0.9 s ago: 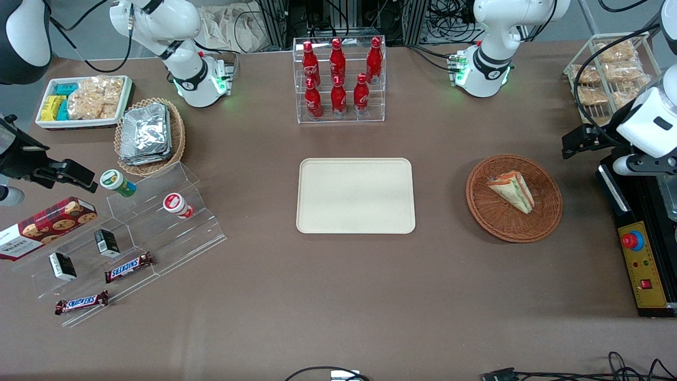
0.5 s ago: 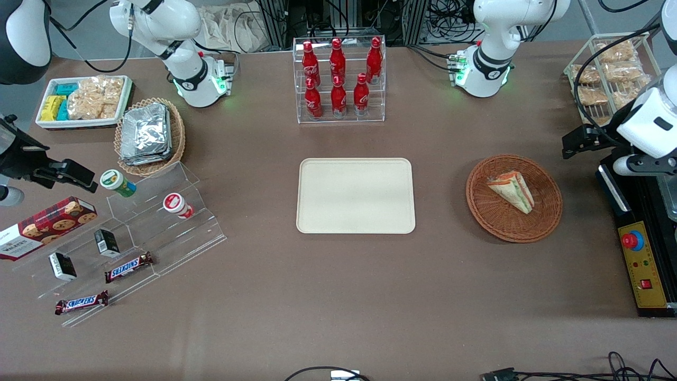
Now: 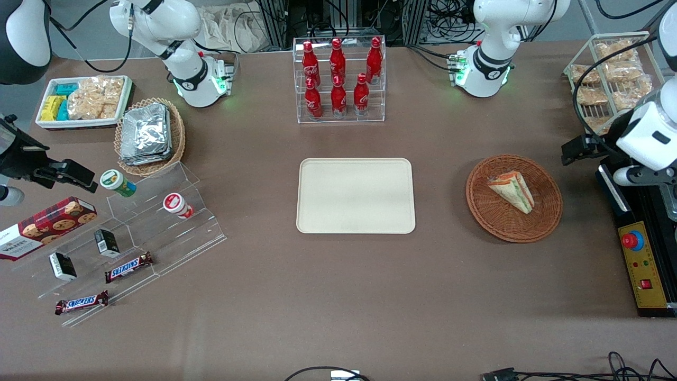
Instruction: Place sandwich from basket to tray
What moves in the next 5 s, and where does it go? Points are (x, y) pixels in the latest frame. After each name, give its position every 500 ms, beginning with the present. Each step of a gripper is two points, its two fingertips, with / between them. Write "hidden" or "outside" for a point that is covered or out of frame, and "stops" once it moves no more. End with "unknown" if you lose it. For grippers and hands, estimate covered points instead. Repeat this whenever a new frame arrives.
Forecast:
wrapped triangular sandwich: (513, 190) (513, 190) (513, 190) (513, 190) (513, 190) (513, 190) (514, 190) (527, 190) (539, 186) (525, 185) (486, 183)
gripper: (565, 161)/(609, 159) (553, 183)/(590, 174) (529, 182)/(558, 169) (518, 187)/(542, 172) (506, 187)/(528, 172) (501, 192)/(522, 178) (502, 192)/(514, 184) (514, 186)/(519, 184) (536, 175)/(542, 174) (528, 171)/(535, 173) (483, 167)/(491, 170)

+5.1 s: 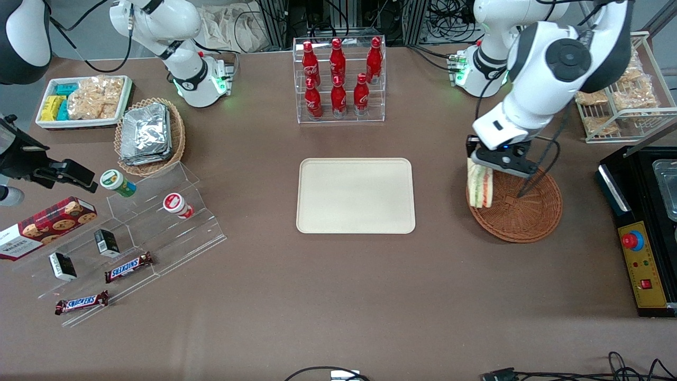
wrapped triangular sandwich: (480, 183) (433, 185) (403, 189) (398, 196) (393, 198) stops
gripper: (476, 166)/(484, 169) (426, 170)/(434, 172) (398, 173)/(405, 175) (393, 180)/(399, 182) (389, 185)/(395, 187) (388, 185)/(394, 186) (383, 183)/(398, 187) (384, 194)/(412, 198) (419, 222)/(453, 217) (448, 230)/(483, 221) (486, 221)/(523, 215)

